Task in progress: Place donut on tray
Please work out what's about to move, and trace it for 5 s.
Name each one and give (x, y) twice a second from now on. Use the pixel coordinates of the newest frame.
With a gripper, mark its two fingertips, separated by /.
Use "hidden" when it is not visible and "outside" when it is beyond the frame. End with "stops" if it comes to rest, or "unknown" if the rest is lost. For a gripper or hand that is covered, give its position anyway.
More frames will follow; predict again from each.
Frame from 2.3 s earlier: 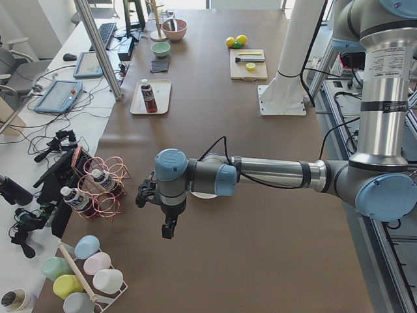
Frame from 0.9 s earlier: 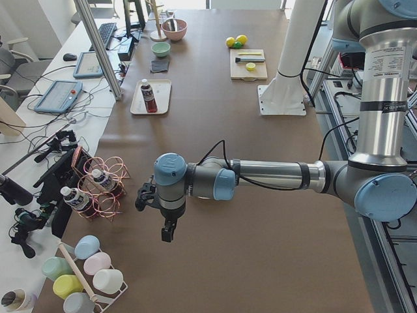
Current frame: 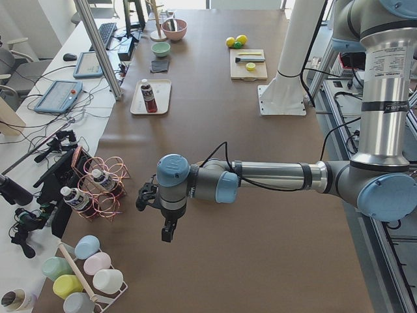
white round plate: (206, 180) (206, 180) (206, 180) (206, 180) (206, 180) (206, 180) (206, 180) (206, 178) (205, 174) (199, 162) (186, 140)
robot's left gripper: (169, 238)/(177, 214) (170, 232)/(178, 209) (176, 209)/(182, 188) (188, 212)/(192, 192) (191, 210)/(195, 192) (194, 207)/(198, 189) (195, 208)/(200, 191) (197, 201)/(198, 197) (199, 194)/(199, 193) (196, 181)/(197, 180) (191, 159)/(191, 158)

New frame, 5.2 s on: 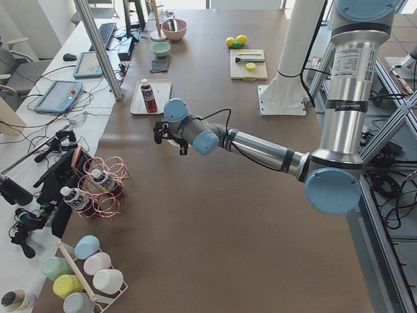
white round plate: (182, 133) (178, 116) (183, 104) (189, 93) (194, 81) (196, 79) (198, 77) stops
yellow glazed donut: hidden (175, 117) (180, 106) (186, 95) (192, 83) (193, 81) (195, 79) stops
robot's left gripper: (186, 150)/(186, 149) (187, 120)/(186, 119) (197, 99)/(197, 98) (199, 96)/(199, 95) (201, 92)/(201, 91) (204, 89)/(204, 88) (205, 88)/(205, 87) (207, 88)/(207, 87) (209, 88)/(209, 87) (210, 87)/(210, 87) (210, 91)/(207, 83)
robot's right gripper: (200, 0)/outside (198, 2)/outside (195, 7)/(196, 4) (193, 17)/(195, 15) (191, 25)/(192, 23) (192, 46)/(195, 44) (200, 61)/(203, 59) (203, 66)/(206, 63) (205, 66)/(206, 65) stops

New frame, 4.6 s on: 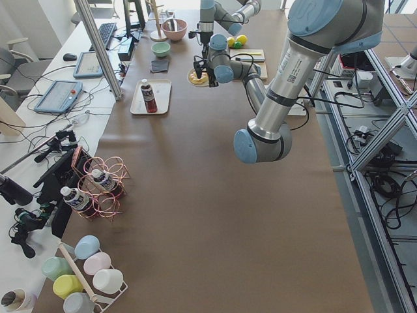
white round plate: (201, 77) (199, 77) (198, 78) (185, 75) (172, 73) (158, 70) (154, 79) (152, 86) (153, 90) stops
yellow glazed donut: (198, 78) (196, 78) (194, 79) (181, 76) (167, 73) (152, 70) (148, 79) (146, 87) (148, 92) stops
robot's left gripper: (210, 87)/(210, 87) (210, 91)/(207, 81) (208, 89)/(203, 76) (193, 90)/(188, 76) (188, 111)/(185, 96) (177, 133)/(176, 117) (170, 160)/(173, 143) (166, 178)/(172, 160) (165, 181)/(171, 162) (163, 187)/(170, 167) (164, 193)/(171, 172)
robot's right gripper: (205, 67)/(205, 67) (204, 66)/(204, 65) (203, 67)/(203, 67) (200, 66)/(200, 66) (188, 59)/(188, 59) (170, 63)/(170, 63) (161, 72)/(161, 72) (162, 82)/(162, 82) (161, 83)/(163, 82) (154, 67)/(163, 65) (169, 41)/(175, 37)

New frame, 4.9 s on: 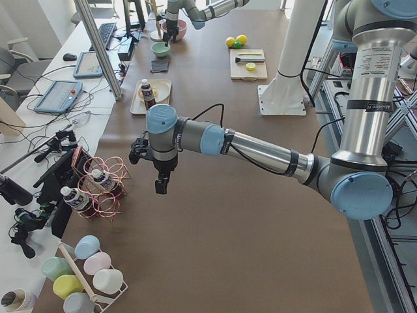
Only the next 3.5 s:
robot's left gripper: (164, 192)/(171, 172) (164, 193)/(171, 173) (164, 193)/(171, 173) (163, 202)/(171, 181) (165, 215)/(173, 192) (168, 223)/(175, 200) (171, 234)/(176, 209) (173, 238)/(178, 213)
robot's right gripper: (165, 47)/(172, 43) (185, 21)/(191, 17) (205, 10)/(205, 4) outside (215, 2)/outside (212, 2)/outside stops

